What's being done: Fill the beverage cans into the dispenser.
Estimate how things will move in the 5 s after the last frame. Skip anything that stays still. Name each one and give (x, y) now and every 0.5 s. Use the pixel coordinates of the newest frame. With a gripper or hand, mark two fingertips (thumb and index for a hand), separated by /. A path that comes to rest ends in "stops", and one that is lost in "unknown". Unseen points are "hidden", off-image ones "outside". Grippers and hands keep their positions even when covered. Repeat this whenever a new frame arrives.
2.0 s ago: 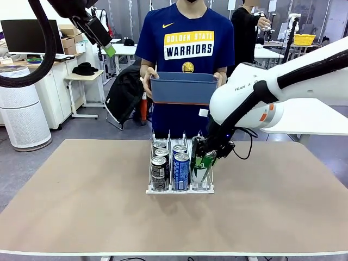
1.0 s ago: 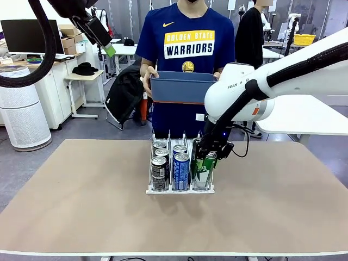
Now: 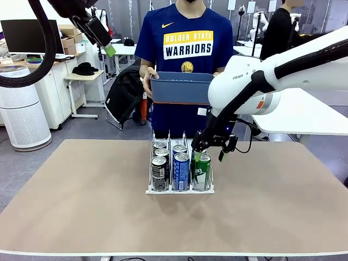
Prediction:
blue beverage can: hidden hidden hidden hidden hidden hidden hidden hidden hidden (178, 77) (165, 57)
hand on the left: (158, 78)/(151, 95) (158, 78)/(151, 95) (157, 77)/(151, 95) (157, 77)/(151, 95) (157, 78)/(151, 95) (158, 79)/(151, 96) (158, 79)/(151, 96) (158, 65)/(159, 71) (162, 68)/(168, 70) (167, 77)/(176, 77) (163, 60)/(163, 59)
robot's right gripper: (220, 159)/(198, 158) (222, 155)/(199, 154) (221, 157)/(199, 156) (229, 132)/(207, 132) (250, 86)/(229, 86) (262, 53)/(242, 53) (270, 43)/(250, 43) (272, 41)/(254, 40) (288, 31)/(274, 28) (287, 27)/(274, 24) (288, 27)/(275, 23)

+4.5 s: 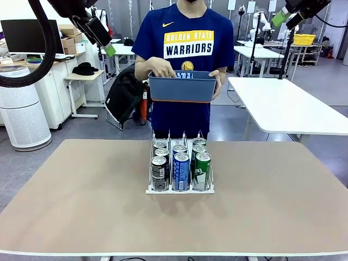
blue beverage can: (178, 77) (165, 57) (152, 36) (119, 63) (118, 70) (120, 70) (121, 68) (121, 67) (119, 69) stops
blue-gray plastic bin: (182, 86) (182, 85) (183, 83) (186, 83) (185, 86) (187, 89) (187, 91) (186, 91) stops
hand on the left: (167, 77)/(176, 77) (163, 60)/(163, 59) (159, 44)/(151, 41) (128, 58)/(112, 67) (128, 67)/(109, 76) (133, 70)/(111, 75) (134, 67)/(113, 75) (135, 66)/(114, 74) (133, 67)/(112, 75) stops
robot's left gripper: (112, 54)/(97, 43) (112, 54)/(97, 43) (112, 54)/(97, 43) (112, 54)/(97, 43) (112, 54)/(97, 43) (112, 54)/(97, 43) (112, 54)/(97, 43) (111, 56)/(97, 44) (115, 57)/(100, 44) (112, 58)/(97, 47) (114, 63)/(98, 53)

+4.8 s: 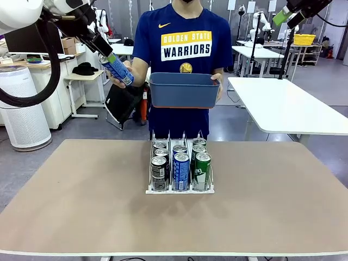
hand on the left: (130, 66)/(111, 77) (130, 66)/(111, 76) (130, 66)/(111, 76) (130, 65)/(110, 76) (130, 65)/(111, 76) (131, 65)/(111, 76) (131, 65)/(111, 76) (131, 65)/(111, 76) (132, 63)/(109, 76) (133, 57)/(102, 76) (136, 60)/(110, 79)
robot's left gripper: (113, 61)/(97, 50) (116, 66)/(101, 56) (118, 69)/(103, 60) (116, 68)/(107, 62) stops

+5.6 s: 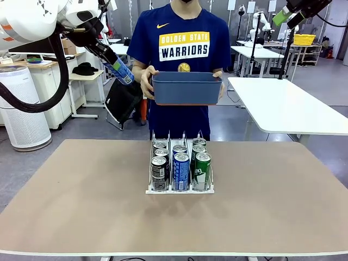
blue beverage can: (118, 69) (125, 79) (133, 88) (141, 95) (149, 110) (162, 127) (175, 144) (188, 161) (187, 168) (185, 176) (184, 178)
hand on the left: (158, 72)/(153, 91) (163, 73)/(160, 92) (163, 73)/(160, 92) (162, 73)/(158, 92) (160, 73)/(157, 92) outside outside outside outside outside outside
robot's left gripper: (117, 67)/(108, 61) (124, 77)/(114, 72) (144, 89)/(132, 85) (143, 90)/(132, 86) (154, 105)/(139, 103) (183, 135)/(164, 130) (198, 150)/(180, 144) (197, 158)/(179, 151) (197, 172)/(181, 166) (193, 180)/(177, 173) (193, 178)/(177, 172)

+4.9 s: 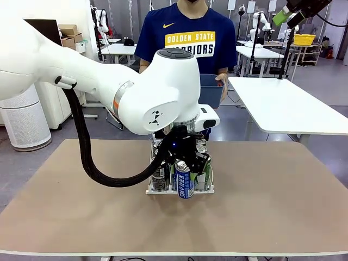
blue beverage can: (184, 179) (182, 176) (181, 172) (183, 169) (179, 164) (181, 168) (180, 171) stops
blue beverage can: (181, 171) hidden hidden (181, 164) hidden hidden hidden hidden hidden (182, 162) (182, 162)
robot's left gripper: (193, 178)/(177, 171) (192, 174)/(176, 168) (188, 169)/(172, 163) (191, 166)/(176, 161) (185, 160)/(171, 156) (188, 162)/(174, 159) (188, 167)/(173, 164) (186, 167)/(172, 164) (190, 166)/(169, 161) (194, 157)/(170, 152) (194, 157)/(170, 151)

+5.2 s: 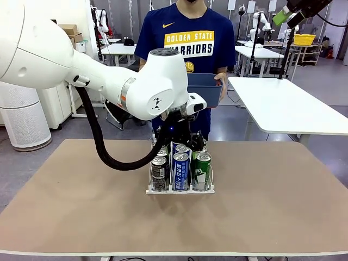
robot's left gripper: (194, 157)/(170, 152) (196, 155)/(172, 150) (188, 135)/(165, 133) (152, 116)/(128, 113) (139, 103)/(114, 99) (140, 106)/(115, 102) (135, 89)/(112, 88) (96, 54)/(80, 51) (87, 16)/(72, 11) (88, 12)/(72, 6) (89, 12)/(73, 6)

